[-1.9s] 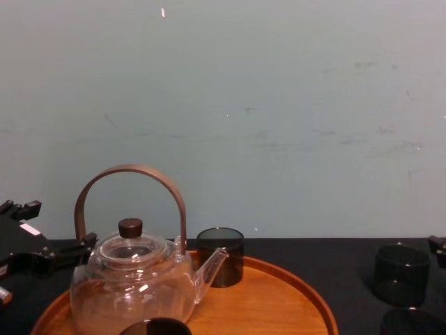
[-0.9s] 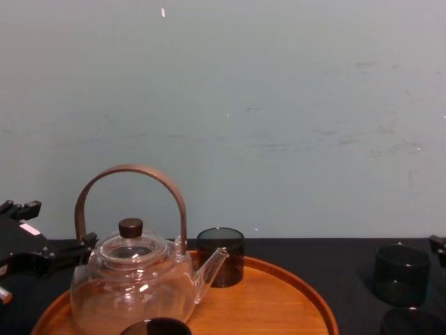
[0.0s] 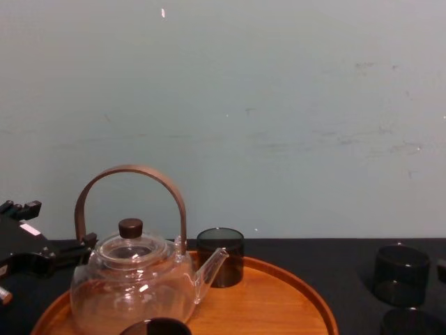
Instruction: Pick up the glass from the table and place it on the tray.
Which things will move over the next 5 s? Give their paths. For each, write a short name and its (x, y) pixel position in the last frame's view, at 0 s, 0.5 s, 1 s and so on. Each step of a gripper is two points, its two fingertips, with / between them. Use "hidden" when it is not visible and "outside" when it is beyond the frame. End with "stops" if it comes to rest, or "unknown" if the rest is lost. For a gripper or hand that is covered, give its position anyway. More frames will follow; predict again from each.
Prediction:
dark tinted glass: (414, 329) (414, 329) (414, 329) (414, 329) (414, 329) (414, 329) (413, 329) (411, 328) (408, 326) (406, 319) (375, 311)
right gripper: (440, 269)/(445, 248) (424, 314)/(445, 286) (422, 332)/(445, 304) outside outside outside outside (392, 334)/(423, 329) (389, 334)/(420, 326) (384, 334)/(416, 314) (350, 329)/(385, 301)

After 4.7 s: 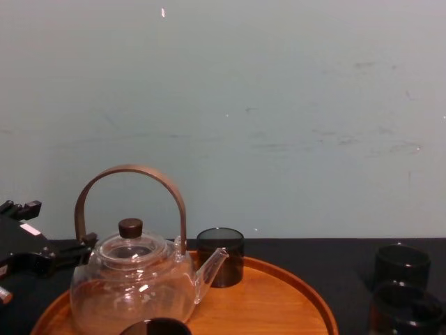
dark tinted glass: (406, 317) (355, 306) (304, 296) (273, 306) (254, 322) (251, 325) (251, 327) stops
right gripper: (383, 334)/(415, 310) (327, 326)/(366, 296) (272, 317)/(316, 281) (240, 326)/(286, 292) (223, 334)/(268, 312) (221, 334)/(265, 319) (220, 334)/(265, 322) (220, 334)/(265, 322) (218, 334)/(262, 324) (217, 334)/(261, 326) (220, 334)/(266, 325)

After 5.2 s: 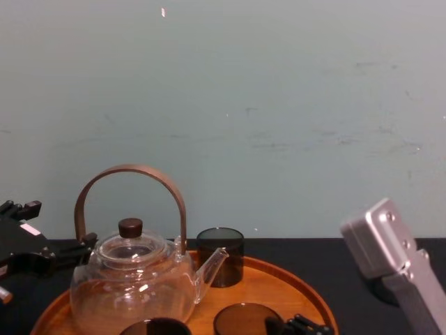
right gripper: (223, 334)/(269, 325) (277, 334)/(315, 323) (366, 317)/(398, 299) (414, 289)/(445, 268) (415, 284)/(445, 265) (416, 279)/(445, 262) (404, 278)/(440, 262) (392, 278)/(430, 265) (381, 273)/(421, 260) (375, 272)/(417, 258) (375, 271)/(416, 258)

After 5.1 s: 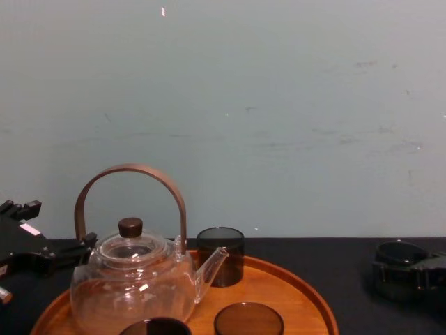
dark tinted glass: (401, 271) (403, 270) (403, 270) (401, 268) (397, 262) (392, 256) (364, 244) (319, 246) (297, 256) (280, 268) (263, 280)
right gripper: (375, 271)/(416, 258) (377, 271)/(415, 258) (377, 271)/(415, 258) (375, 268)/(414, 255) (371, 262)/(409, 250) (367, 255)/(404, 244) (339, 246)/(375, 232) (295, 248)/(329, 232) (273, 258)/(307, 241) (256, 270)/(291, 253) (238, 282)/(275, 264)

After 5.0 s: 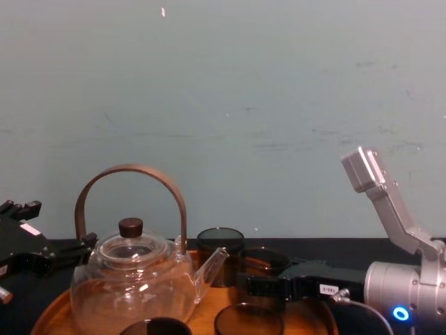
dark tinted glass: (263, 280) (267, 281) (271, 283) stops
right gripper: (238, 282)/(275, 264) (244, 283)/(280, 265) (248, 285)/(285, 267) (249, 289)/(285, 270) (248, 292)/(285, 273) (252, 296)/(289, 275) (256, 299)/(294, 277) (264, 291)/(301, 269) (274, 275)/(311, 255) (297, 266)/(335, 248) (340, 267)/(379, 249)

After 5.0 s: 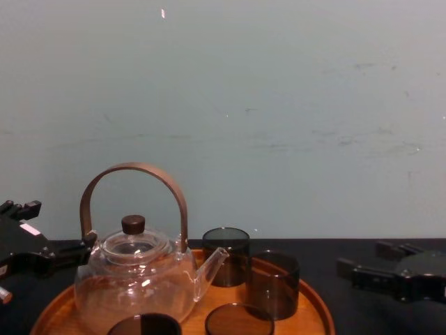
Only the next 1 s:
right gripper: (340, 267)/(379, 249) (370, 256)/(411, 241) (378, 251)/(420, 238)

